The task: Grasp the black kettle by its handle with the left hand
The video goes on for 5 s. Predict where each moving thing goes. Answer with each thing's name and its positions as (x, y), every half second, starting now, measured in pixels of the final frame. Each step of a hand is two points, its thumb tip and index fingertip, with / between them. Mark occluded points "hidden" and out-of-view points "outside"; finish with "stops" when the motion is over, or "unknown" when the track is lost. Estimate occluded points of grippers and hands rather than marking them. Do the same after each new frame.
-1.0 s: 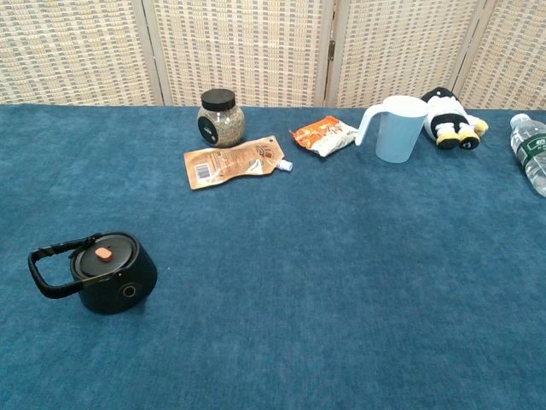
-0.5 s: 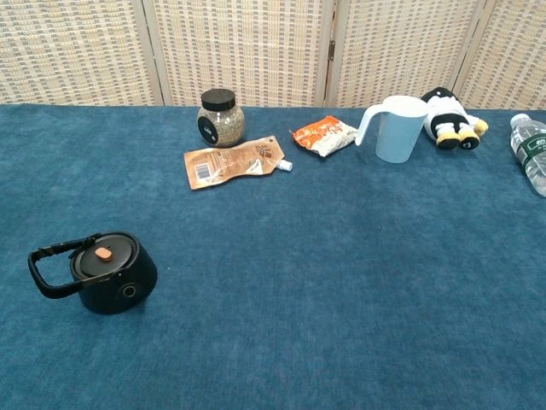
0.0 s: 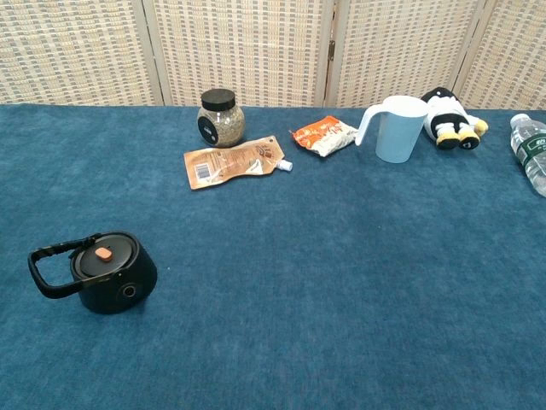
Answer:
black kettle: (108, 272) (108, 272) (108, 272) (111, 269) (126, 257) (130, 255) (130, 255) (130, 255) (130, 255) (127, 258) (120, 266)
left robot hand: outside (9, 287)/(61, 217) (22, 288)/(74, 218) (43, 285)/(92, 218) (63, 273)/(106, 209) (50, 277)/(88, 221) (58, 293)/(88, 245) (63, 303)/(92, 257) (65, 313)/(91, 266) (68, 324)/(87, 284) (79, 329)/(54, 298)

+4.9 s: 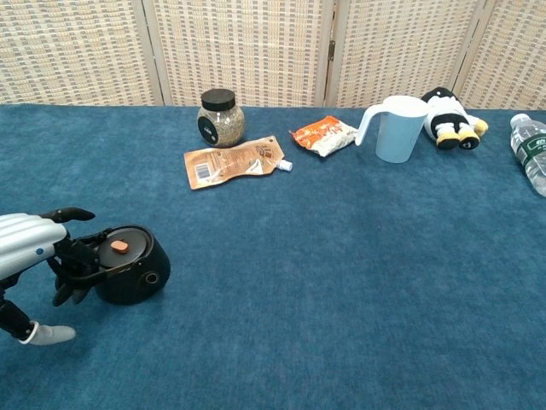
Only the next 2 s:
black kettle: (122, 265) (114, 270) (101, 270) (84, 265) (62, 247)
left robot hand: (73, 333)/(56, 303) (102, 313)/(44, 276) (113, 272)/(36, 254) (98, 218)/(19, 219) (74, 192)/(5, 195)

